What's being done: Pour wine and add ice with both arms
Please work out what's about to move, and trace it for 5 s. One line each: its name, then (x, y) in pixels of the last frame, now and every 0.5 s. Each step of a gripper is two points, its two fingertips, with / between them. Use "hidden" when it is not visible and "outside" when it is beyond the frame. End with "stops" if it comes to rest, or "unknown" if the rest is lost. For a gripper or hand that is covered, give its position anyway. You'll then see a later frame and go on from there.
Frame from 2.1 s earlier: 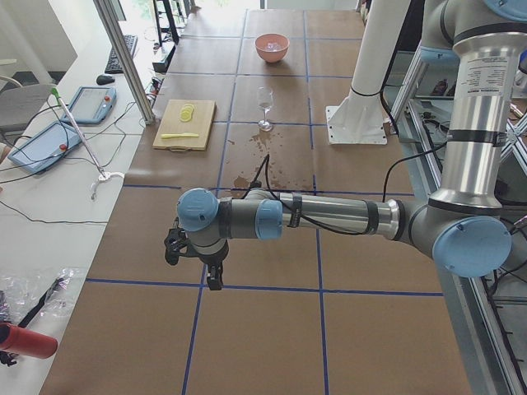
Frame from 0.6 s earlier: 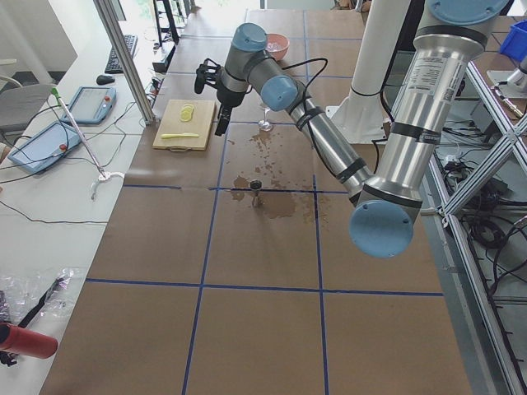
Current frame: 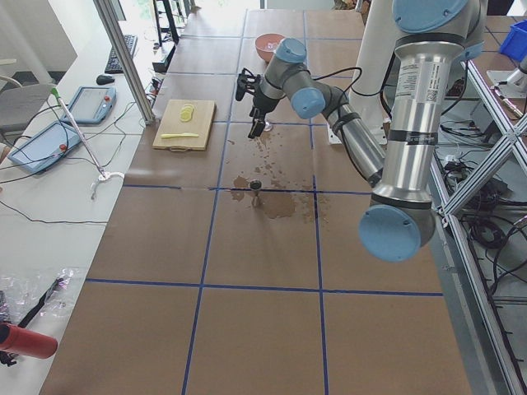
robot's left gripper: (254, 141)/(256, 121) (266, 161)/(267, 140) (275, 177)/(273, 157) (272, 187)/(271, 169) (268, 202)/(267, 183) (264, 201)/(264, 183) (261, 205)/(261, 187) (257, 206)/(256, 188) (255, 205)/(255, 190) (253, 203)/(253, 193) (251, 197)/(251, 193)

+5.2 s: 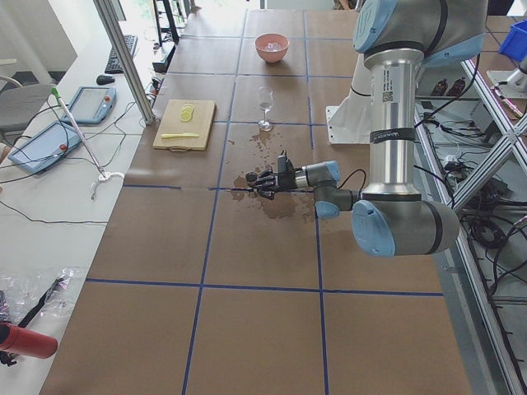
steel jigger: (252, 185) (243, 171) (236, 156) (236, 133) (237, 110) (243, 98) (252, 95) (257, 94) (261, 94) stops
robot's left gripper: (248, 190)/(248, 186) (238, 177)/(238, 173) (230, 160)/(231, 156) (228, 133)/(229, 129) (231, 110)/(232, 107) (239, 102)/(241, 100) (248, 100)/(250, 98) (255, 98)/(257, 98) (256, 97)/(258, 98) stops

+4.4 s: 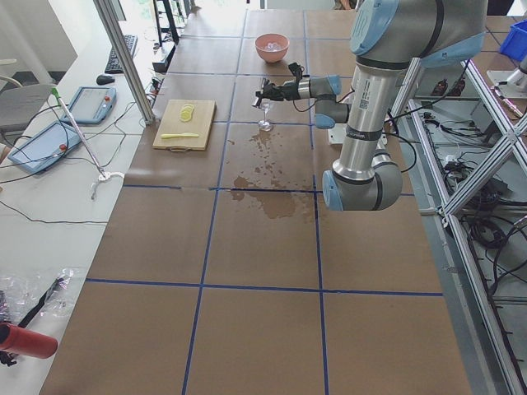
steel jigger: (261, 93) (261, 92) (260, 91) (259, 90) (259, 89) (259, 89) (258, 90) (258, 91) (258, 96) (258, 110) (258, 125)
robot's left gripper: (256, 96)/(258, 97) (256, 94)/(258, 97) (255, 92)/(256, 95) (254, 90)/(255, 94) (253, 86)/(254, 91) (253, 90)/(255, 93) (254, 91)/(255, 93) (252, 90)/(253, 91) (252, 98)/(254, 97) (252, 109)/(254, 107) (252, 128)/(254, 126)

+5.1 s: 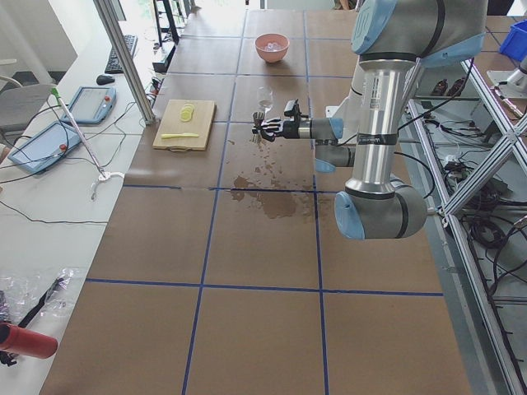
steel jigger: (258, 128) (257, 141) (257, 153) (255, 154) (254, 154) (253, 154) (252, 155) (252, 155) (252, 155) (252, 156) (252, 162)
robot's left gripper: (253, 132)/(254, 129) (253, 148)/(255, 145) (253, 157)/(254, 154) (252, 158)/(253, 155) stops
robot's right gripper: (249, 8)/(250, 3) (248, 8)/(250, 4) (249, 13)/(251, 8) (254, 27)/(257, 20) (261, 42)/(264, 36) (263, 47)/(267, 40) (267, 50)/(271, 43) stops

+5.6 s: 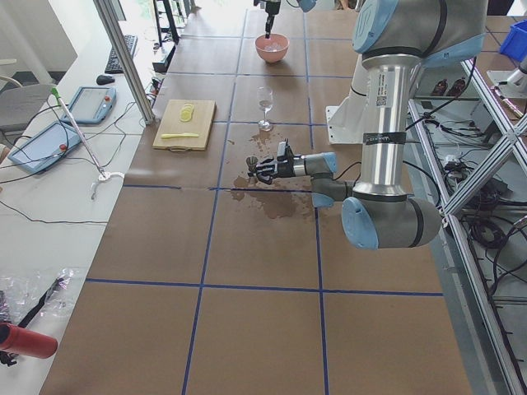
steel jigger: (252, 170) (252, 175) (253, 179) (253, 182) (253, 185) stops
robot's left gripper: (248, 174)/(249, 171) (249, 185)/(250, 181) (249, 186)/(250, 182) (250, 187)/(250, 183) (250, 189)/(251, 185) (250, 191)/(252, 185) (251, 196)/(254, 183) (253, 198)/(256, 182) (254, 198)/(258, 182) (259, 199)/(263, 182) (271, 196)/(278, 179)

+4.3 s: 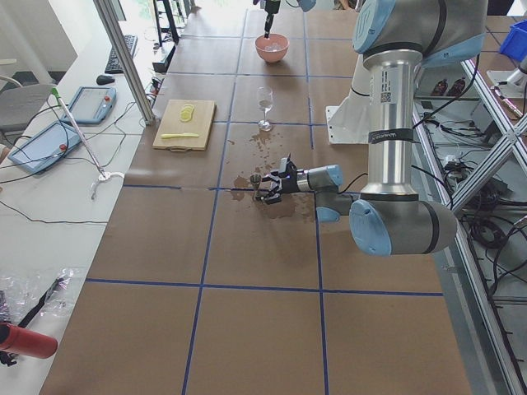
clear ice cube: (266, 38) (265, 38) (265, 39) (263, 41) (260, 49) (261, 59) (264, 70) (265, 79) (264, 85) (265, 97) (265, 104)
robot's left gripper: (256, 198)/(260, 181) (264, 199)/(270, 182) (278, 191)/(285, 174) (283, 181)/(290, 165) (257, 174)/(269, 160) (213, 178)/(229, 165) (203, 193)/(218, 178) (202, 199)/(216, 183) stops
robot's right gripper: (267, 40)/(268, 39) (267, 40)/(268, 39) (267, 40)/(268, 39) (264, 42)/(264, 41) (258, 49)/(259, 48) (260, 61)/(261, 61) (264, 74)/(265, 73) (266, 80)/(267, 79) (263, 85)/(265, 84) (264, 86)/(265, 85) (261, 81)/(267, 79)

